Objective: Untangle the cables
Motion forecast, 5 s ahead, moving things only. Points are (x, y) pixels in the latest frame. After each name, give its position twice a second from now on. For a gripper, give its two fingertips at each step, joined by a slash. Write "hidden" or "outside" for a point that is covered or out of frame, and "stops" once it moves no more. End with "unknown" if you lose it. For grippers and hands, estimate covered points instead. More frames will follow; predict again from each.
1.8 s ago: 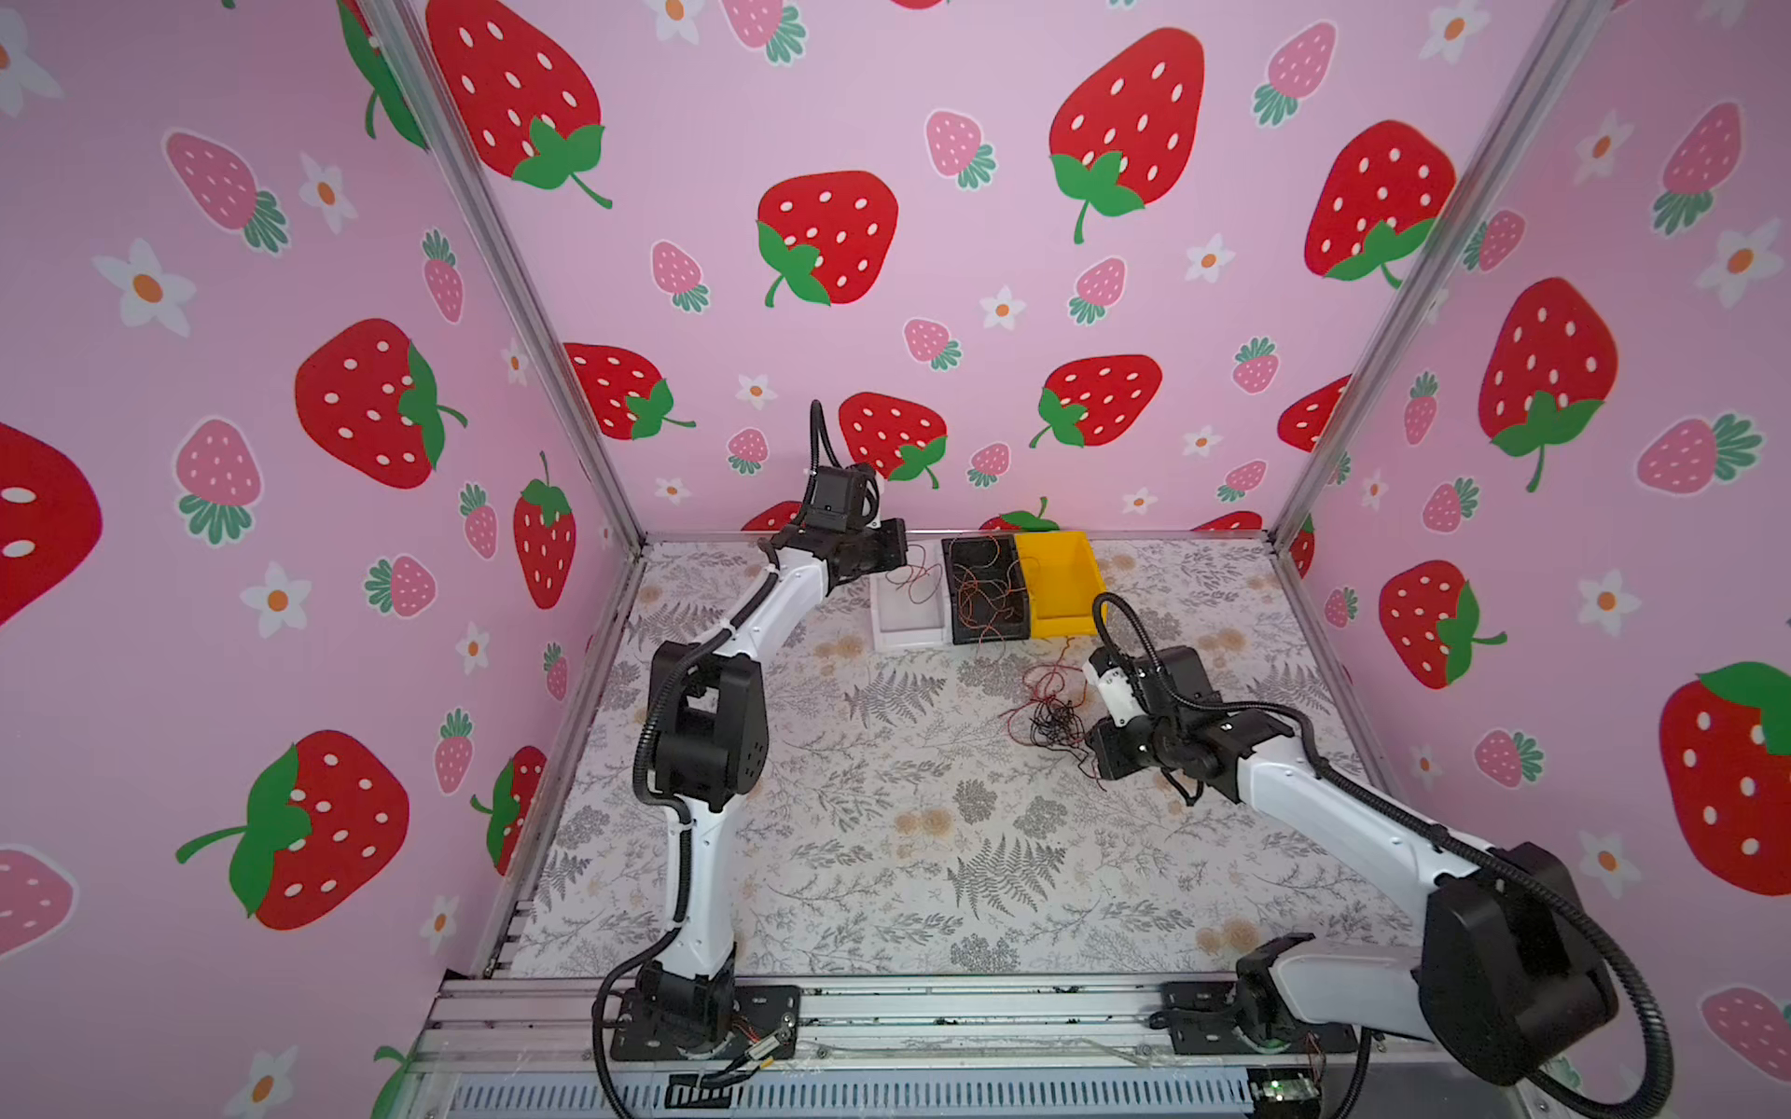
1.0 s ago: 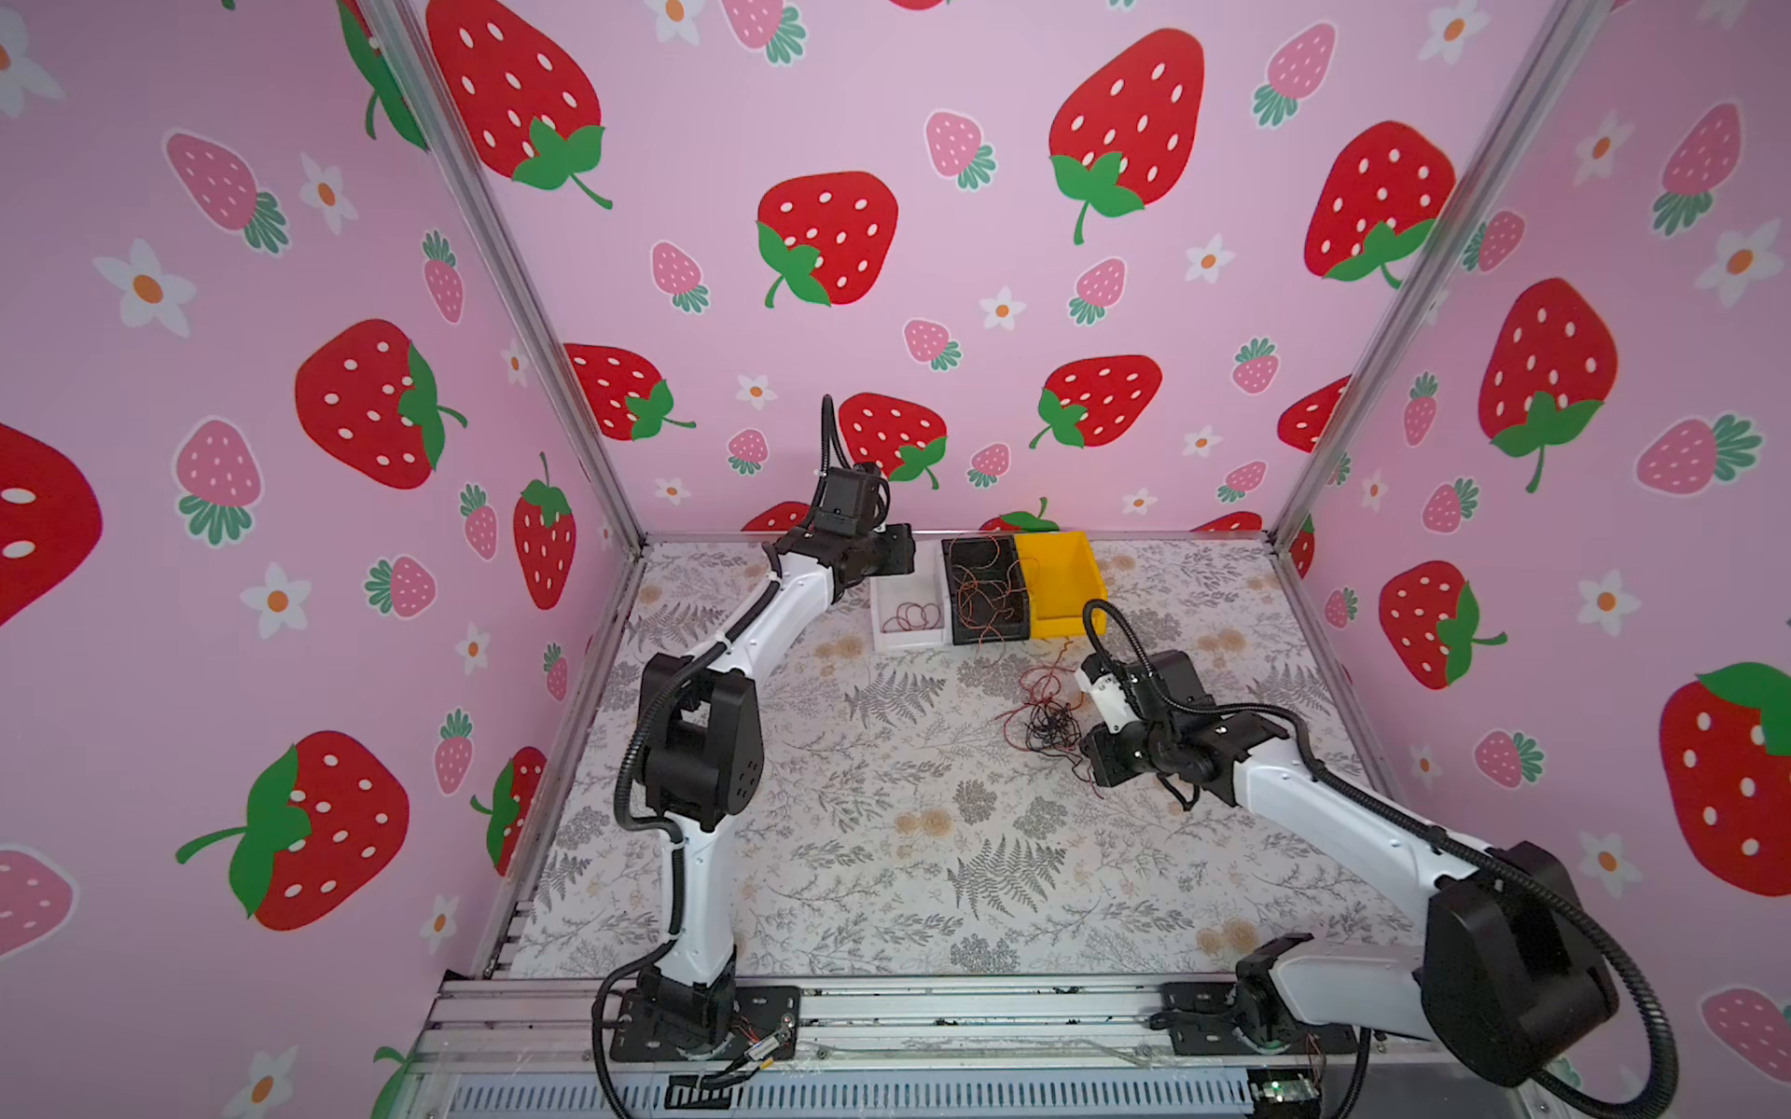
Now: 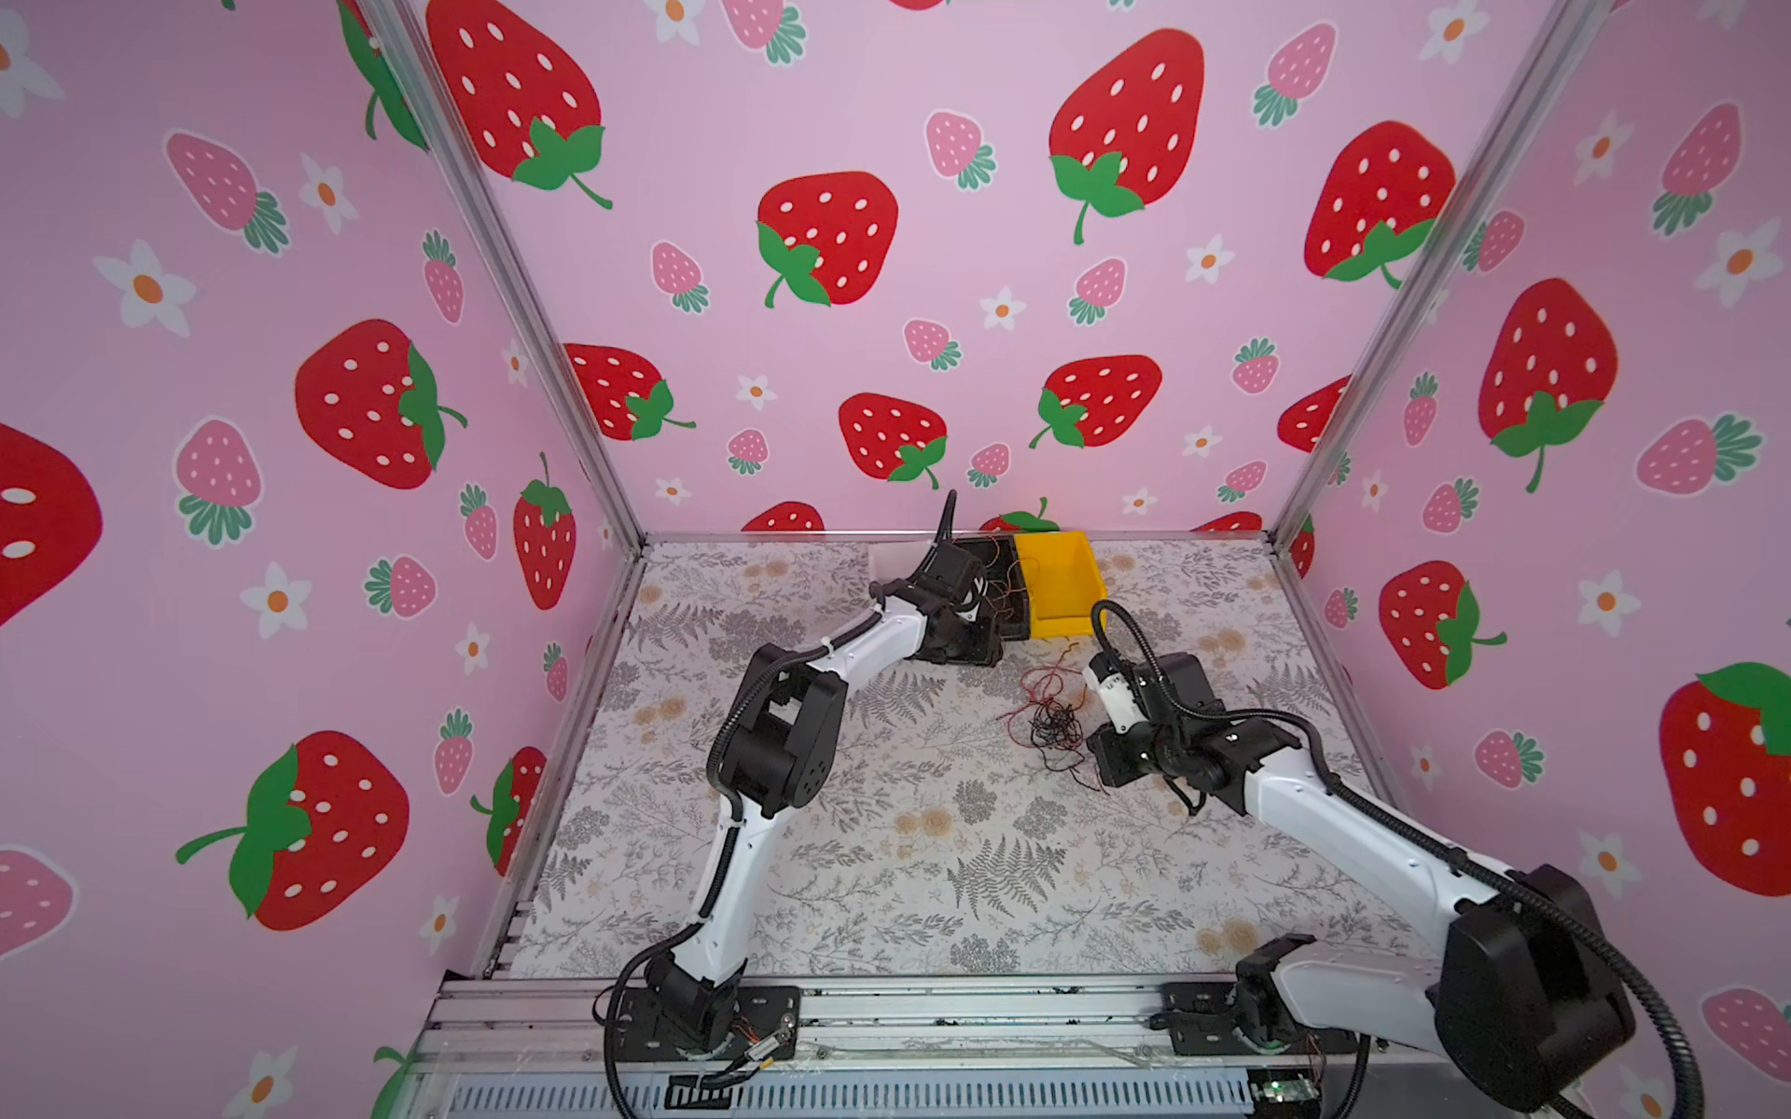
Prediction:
long black cable: (1052, 727) (1052, 727) (1052, 727) (1050, 730) (1049, 730) (1049, 730) (1049, 728) (1047, 730) (1044, 733) (1039, 726) (1006, 697)
short black cable: (1061, 736) (1061, 736) (1061, 736) (1058, 738) (1058, 739) (1058, 739) (1053, 736) (1051, 738) (1049, 741) (1045, 737) (1014, 712)
robot's left gripper: (971, 654)/(1003, 655) (988, 650)/(991, 650) (1000, 587)/(1000, 587) (979, 602)/(980, 602) (964, 599)/(999, 605) (983, 546)/(1024, 551) (977, 627)/(1007, 633) (1023, 688)/(1049, 695) (1033, 700)/(1058, 708) (1044, 715)/(1046, 716) (972, 620)/(973, 620)

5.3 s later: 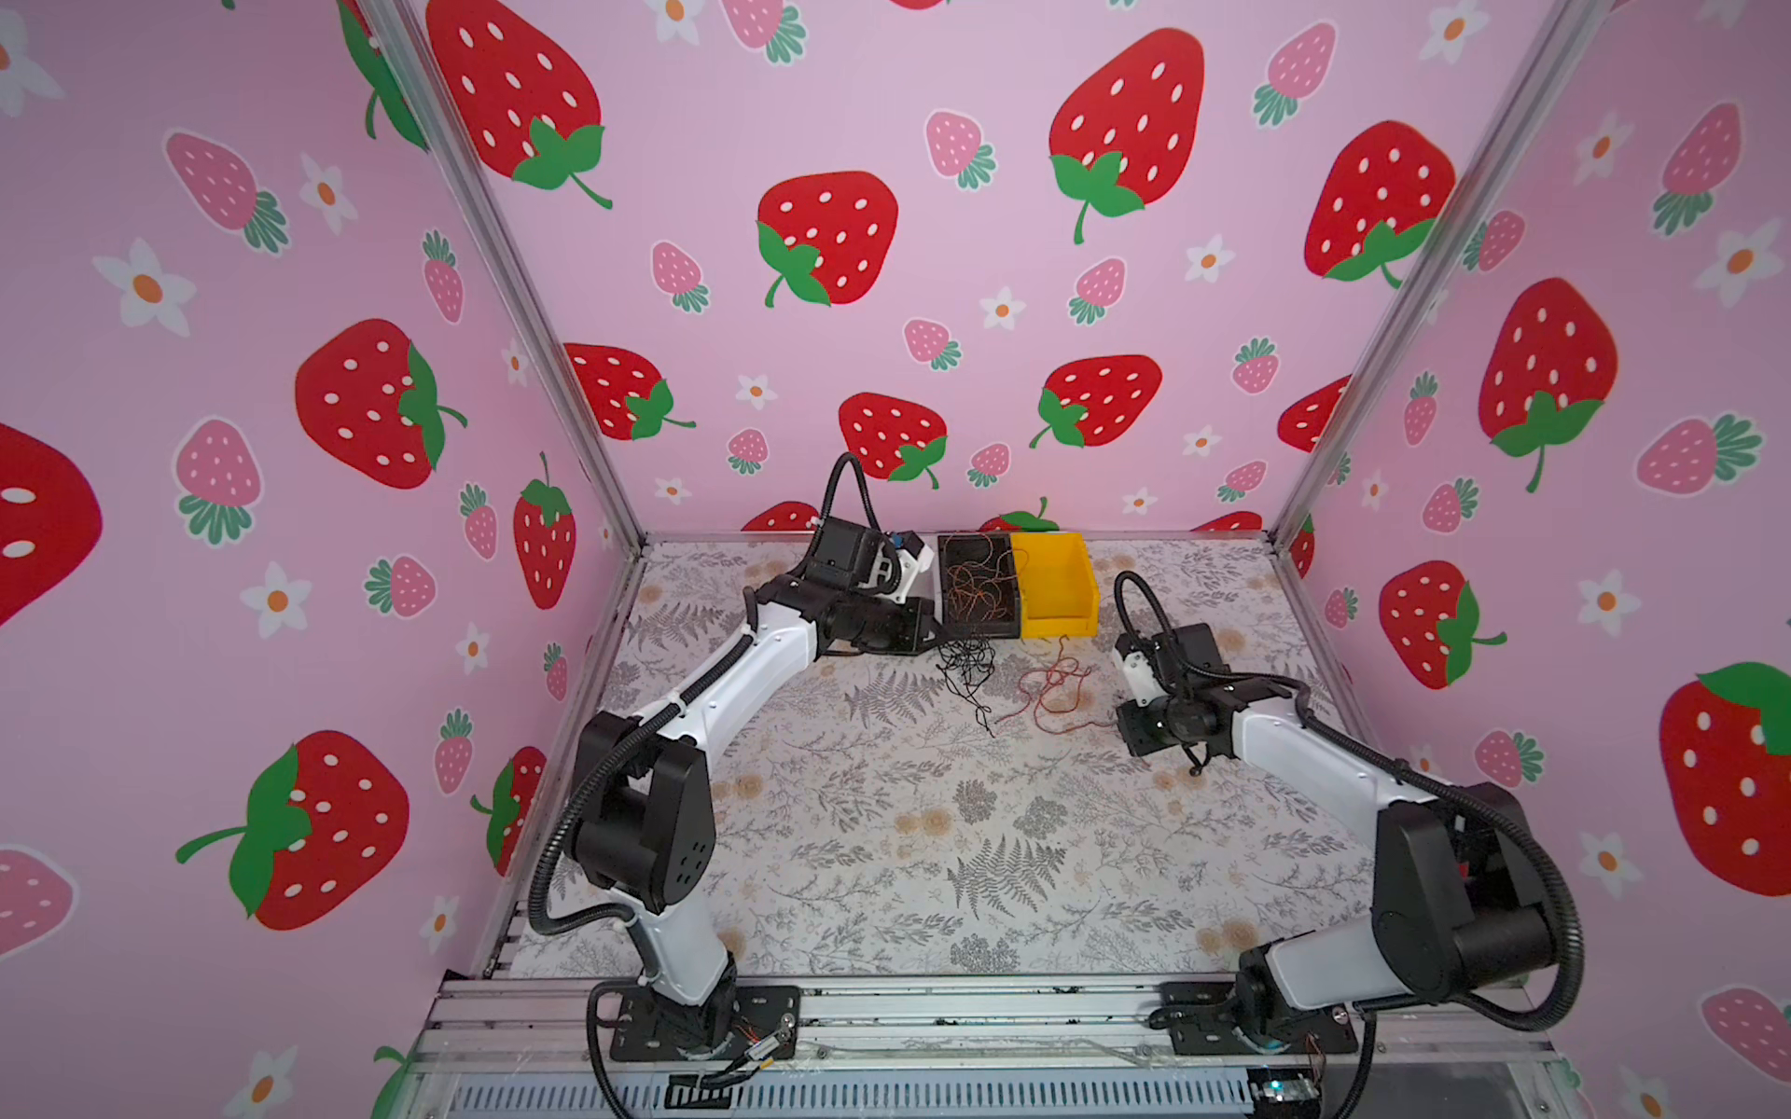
robot's left gripper: (947, 638)/(947, 638) (961, 655)/(962, 655) (973, 663)/(973, 663) (959, 650)/(960, 650) (939, 641)/(940, 641) (957, 639)/(957, 639) (938, 634)/(939, 634) (936, 635)/(936, 635) (939, 628)/(939, 628) (945, 634)/(946, 635) (955, 642)/(956, 643)
robot's right gripper: (1119, 727)/(1131, 724) (1066, 674)/(1093, 659) (990, 694)/(1004, 683) (1009, 674)/(1009, 674) (1006, 680)/(1014, 674) (973, 687)/(984, 677) (1000, 670)/(1000, 670) (988, 681)/(999, 671) (971, 699)/(983, 685) (1015, 667)/(1027, 654) (998, 666)/(1007, 653)

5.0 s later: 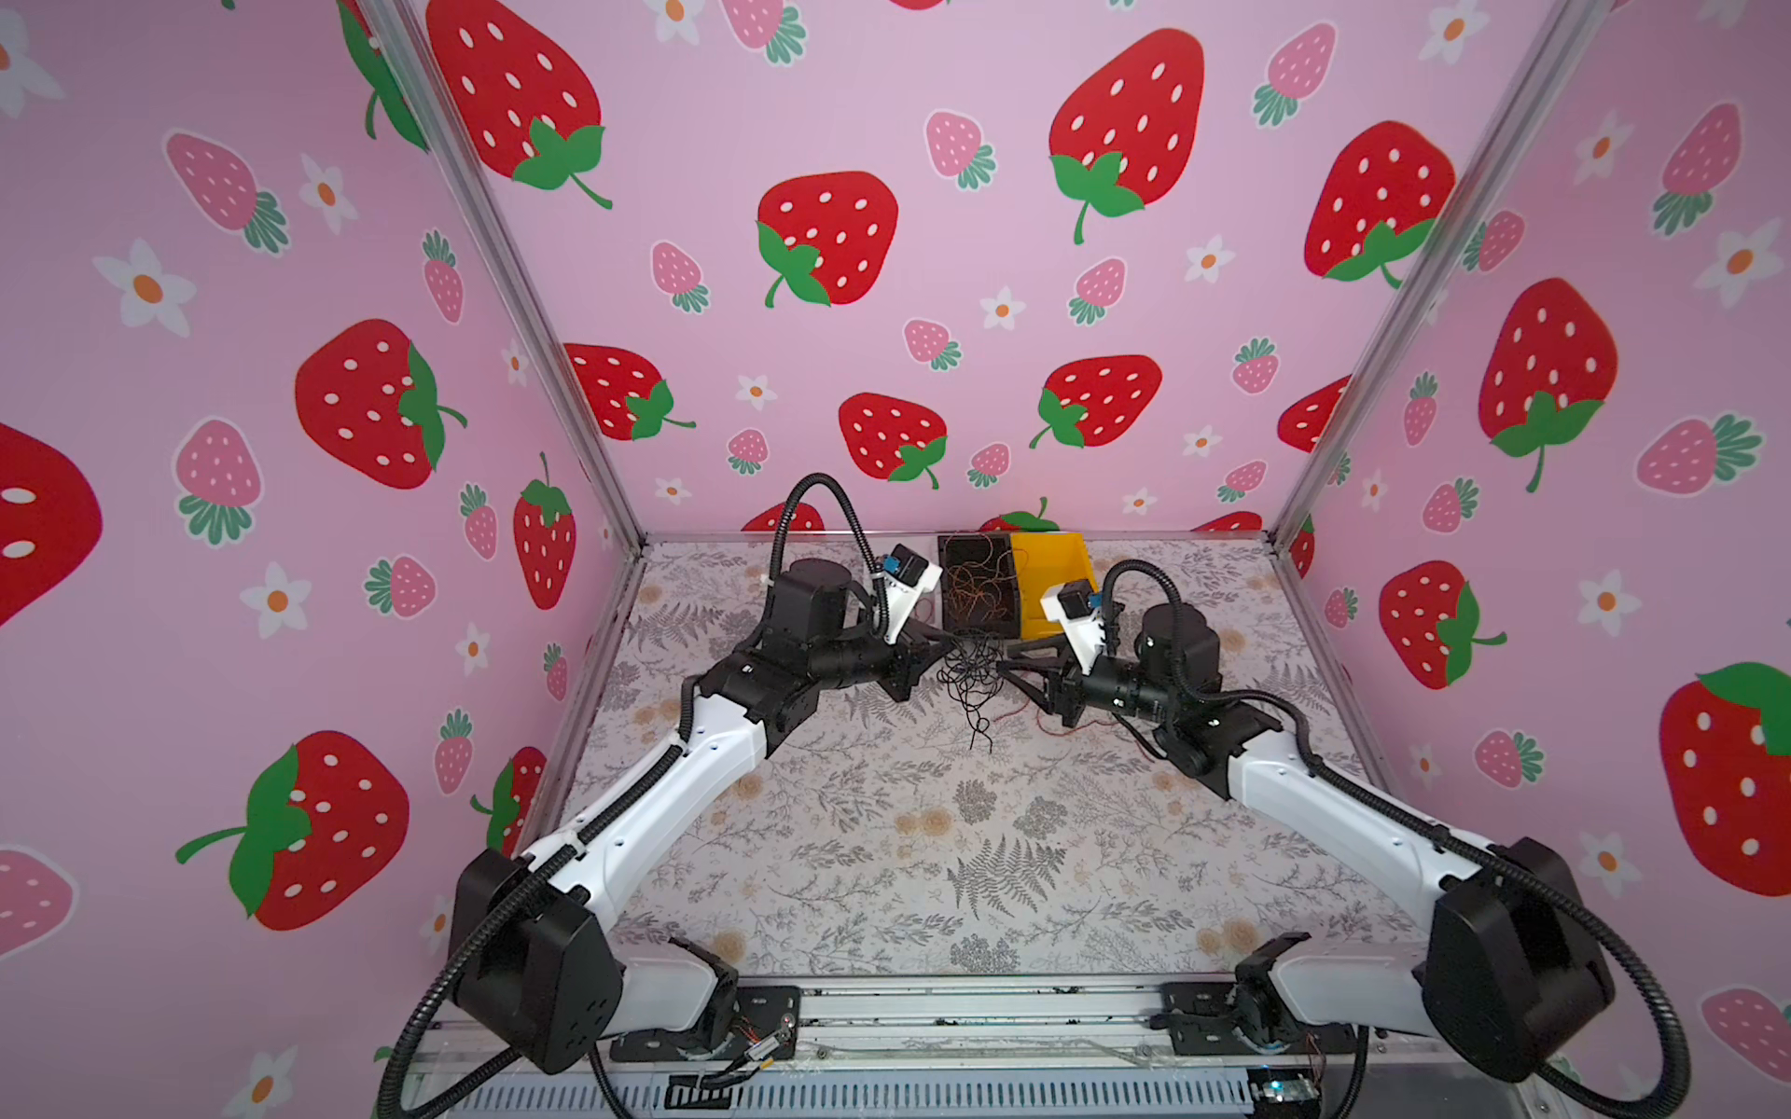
long black cable: (971, 680) (977, 677) (977, 671) (982, 670) (988, 668) (993, 666) (1001, 659) (992, 662) stops
short black cable: (979, 694) (985, 691) (988, 688) (995, 684) (1003, 681) (1010, 677) (1022, 671) stops
robot's right gripper: (998, 666)/(1007, 653) (1006, 654)/(1006, 654) (1030, 645)/(1030, 645) (1021, 632)/(1021, 632) (1011, 626)/(1012, 626) (1015, 619)/(1015, 619) (1052, 603)/(1052, 603) (1021, 621)/(1021, 621) (1011, 634)/(1011, 634) stops

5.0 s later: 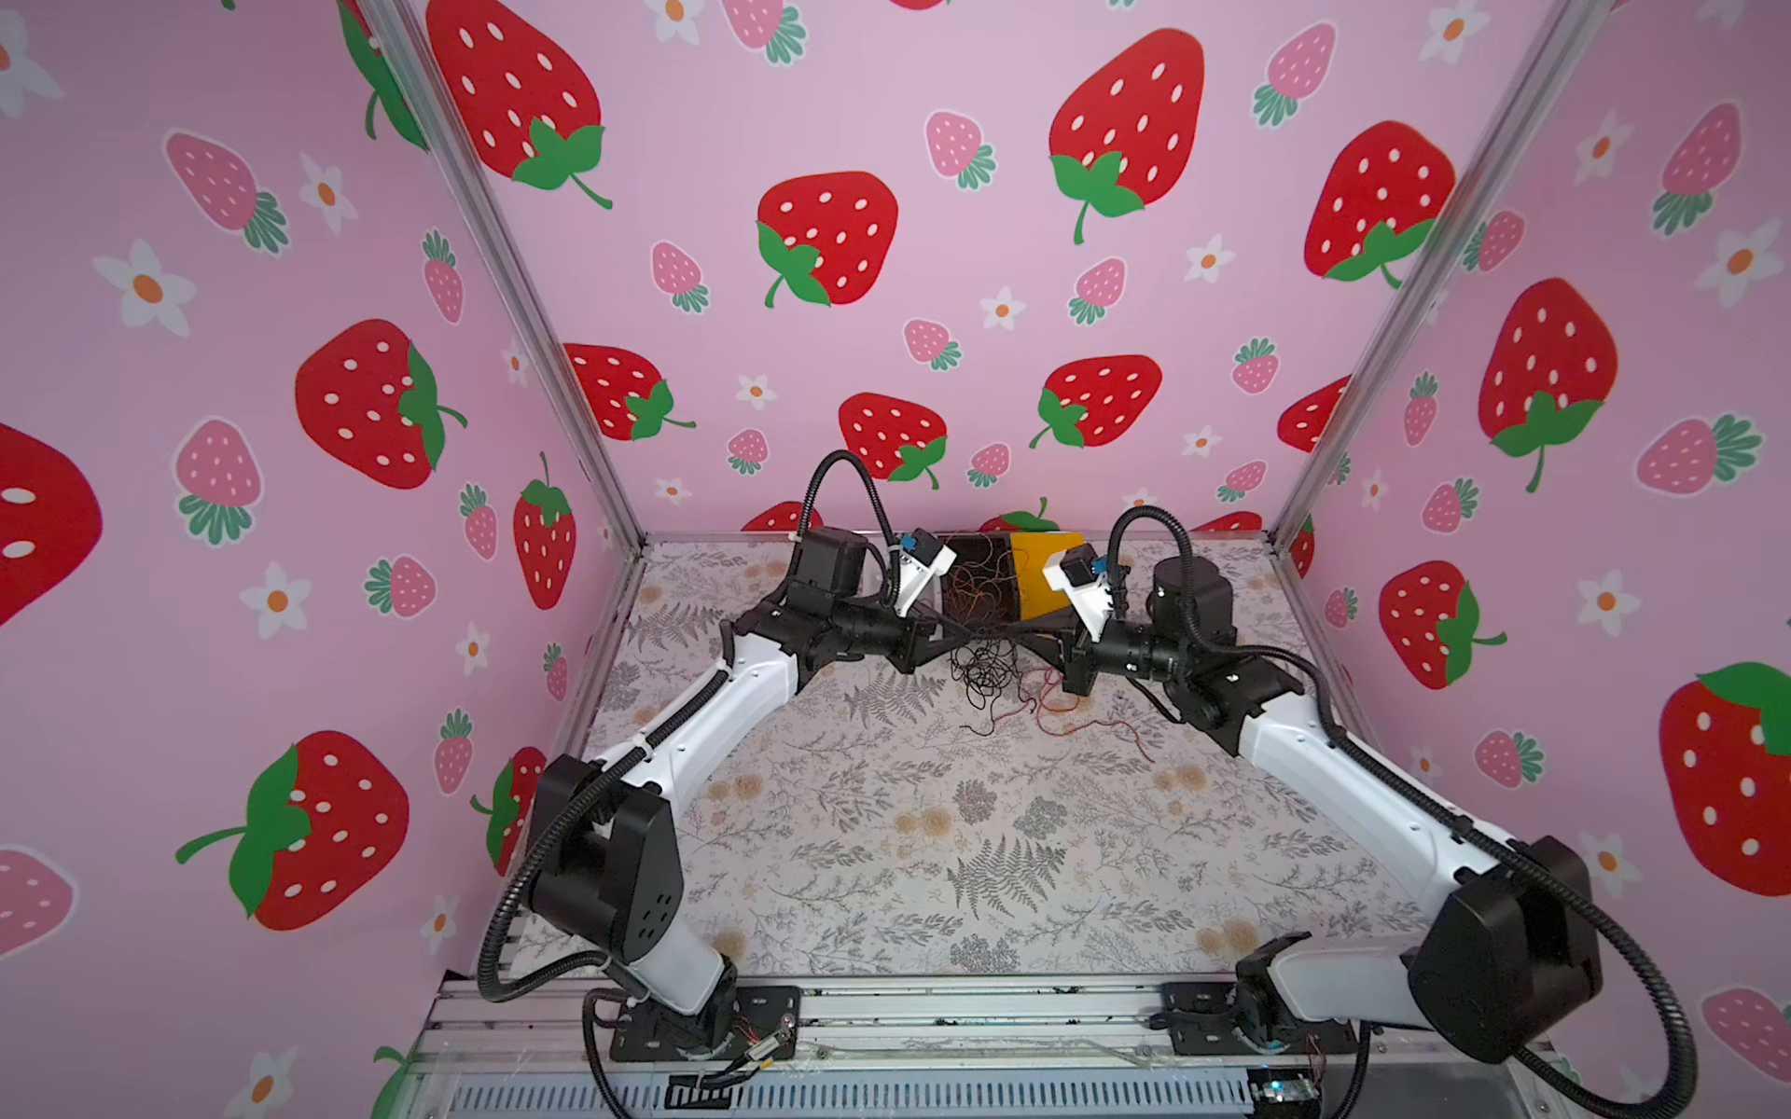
long black cable: (982, 669) (988, 660) (985, 660) (966, 671) (952, 667) (926, 649) (938, 640) (932, 623) (917, 604) (845, 587) (699, 572)
short black cable: (1024, 683) (1027, 677) (1027, 677) (1026, 684) (1022, 689) (1019, 685) (1016, 683) (1016, 683) (1021, 682) (1075, 687) (1120, 690)
robot's left gripper: (969, 637)/(970, 637) (926, 615)/(926, 616) (906, 613)/(906, 613) (926, 607)/(926, 607) (918, 562)/(918, 563) (940, 532)/(940, 532) (944, 525)/(944, 525) (917, 505)/(918, 505) (793, 465)/(793, 465) (712, 461)/(713, 461) (683, 467)/(684, 466)
robot's right gripper: (1010, 631)/(1010, 631) (1055, 629)/(1056, 629) (1057, 625)/(1057, 624) (1059, 627)/(1076, 618) (975, 696)/(992, 679) (954, 689)/(976, 669) (942, 674)/(953, 662) (964, 678)/(964, 678) (1048, 679)/(1048, 679) (1126, 671)/(1127, 671) (1185, 683)/(1185, 683)

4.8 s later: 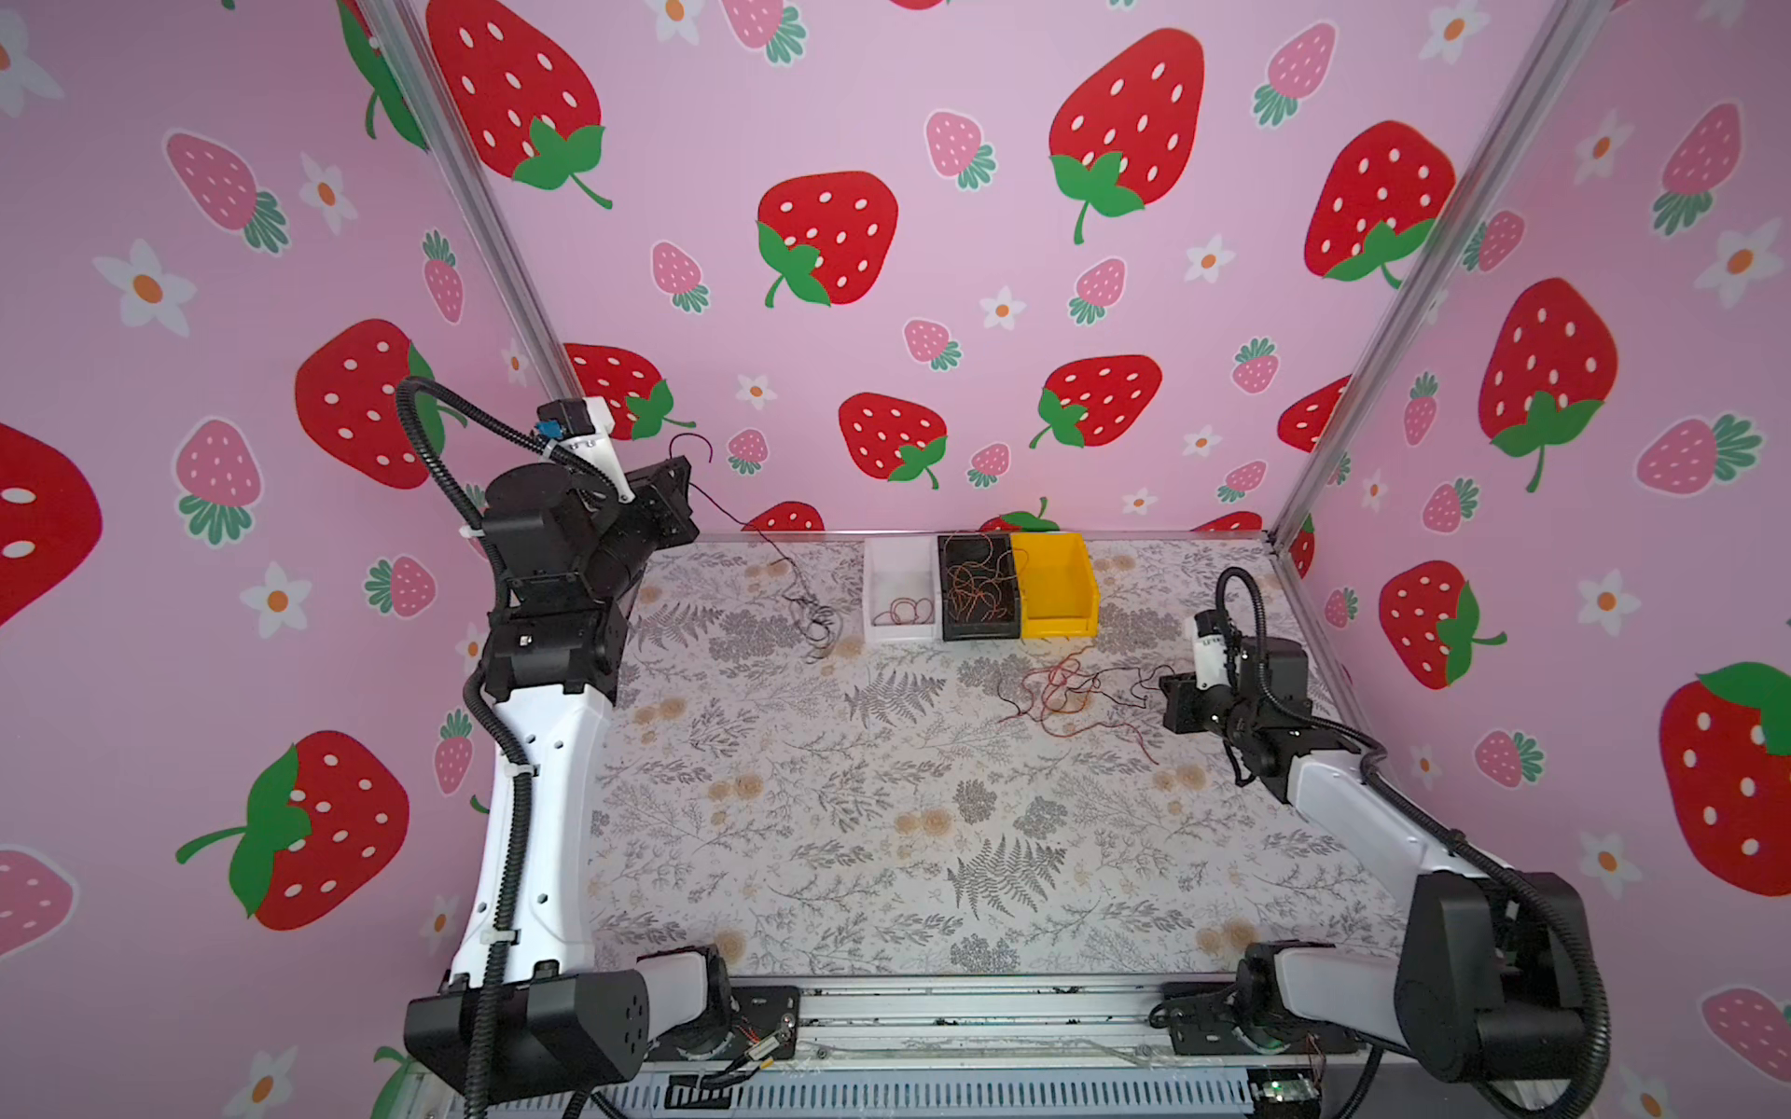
long black cable: (786, 579) (729, 593) (884, 653) (860, 681) (858, 690) (859, 691) (861, 693) (862, 694) (864, 694) (877, 694) (894, 697)
short black cable: (1111, 694) (1108, 675) (1067, 638) (1040, 593) (1041, 582) (1055, 566) (1052, 559) (1048, 576) (1048, 593) stops
red cable: (1069, 699) (1076, 707) (1075, 717) (1061, 742) (1047, 747) stops
robot's left gripper: (685, 465)/(685, 465) (707, 473)/(707, 473) (782, 561)/(782, 561) (796, 593)/(797, 593) (804, 602)/(804, 601) (814, 609)/(814, 609) (825, 619)/(825, 619) (833, 617)/(833, 617) (836, 613)/(836, 613) (849, 608)/(849, 608) (872, 580)/(872, 580)
robot's right gripper: (1164, 681)/(1164, 681) (1154, 665)/(1154, 665) (1090, 572)/(1090, 572) (1049, 540)/(1049, 540) (1054, 491)/(1054, 491) (1080, 474)/(1080, 474) (1073, 484)/(1073, 484) (1075, 522)/(1075, 522) (1060, 552)/(1090, 538) (1002, 612)/(1027, 585) (935, 738)/(947, 711)

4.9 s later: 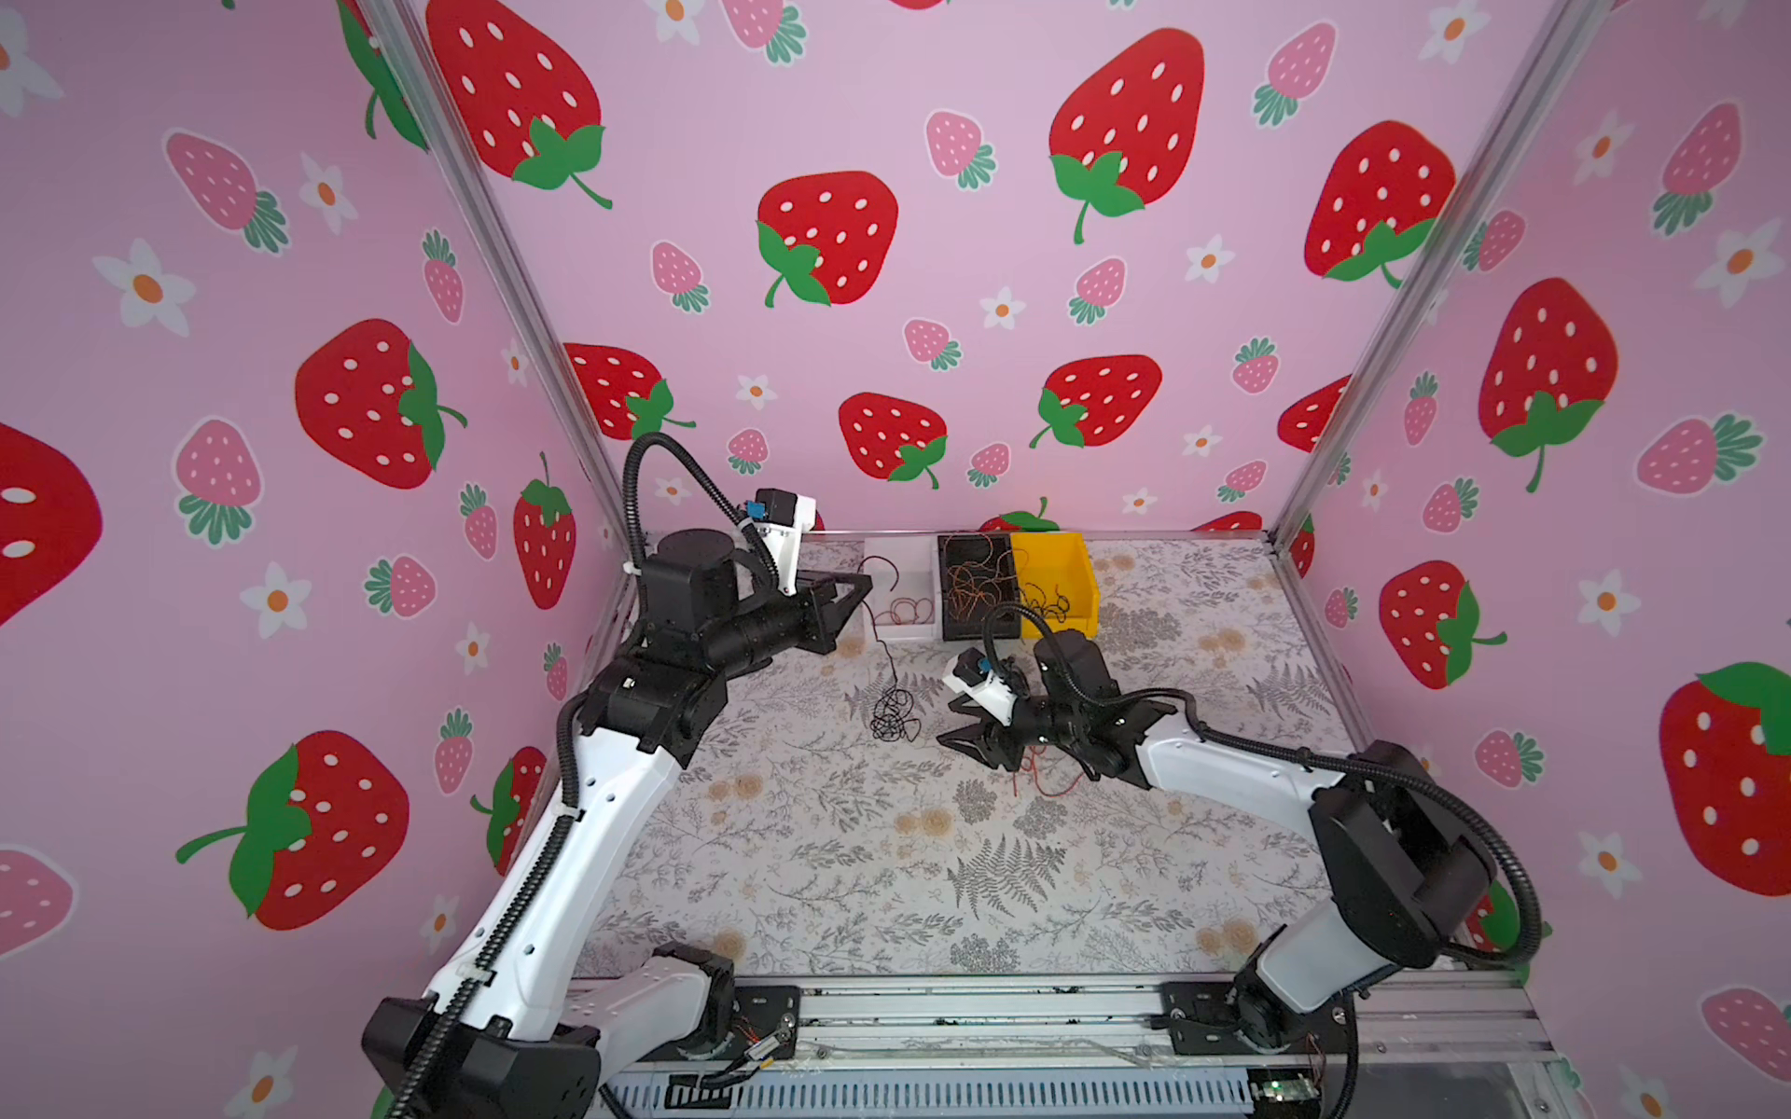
long black cable: (893, 694) (898, 711) (901, 683) (927, 634) (939, 651) (837, 705) (823, 705) (823, 705) (823, 705) (830, 700) (865, 671)
robot's left gripper: (869, 583)/(869, 583) (884, 569)/(884, 569) (870, 539)/(871, 539) (760, 520)/(761, 520) (757, 525)/(758, 524) (760, 572)/(761, 572) (760, 575)/(760, 575) (771, 571)/(771, 571) (772, 578)/(772, 578) (759, 581)/(759, 581) (678, 577)/(679, 577)
robot's right gripper: (939, 737)/(951, 709) (906, 727)/(915, 702) (923, 708)/(924, 707) (1005, 655)/(1006, 655) (997, 667)/(997, 666) (956, 685)/(970, 671) (908, 752)/(915, 722) (879, 746)/(887, 714) (865, 736)/(871, 713) (880, 724)/(880, 724) (1036, 625)/(1037, 625)

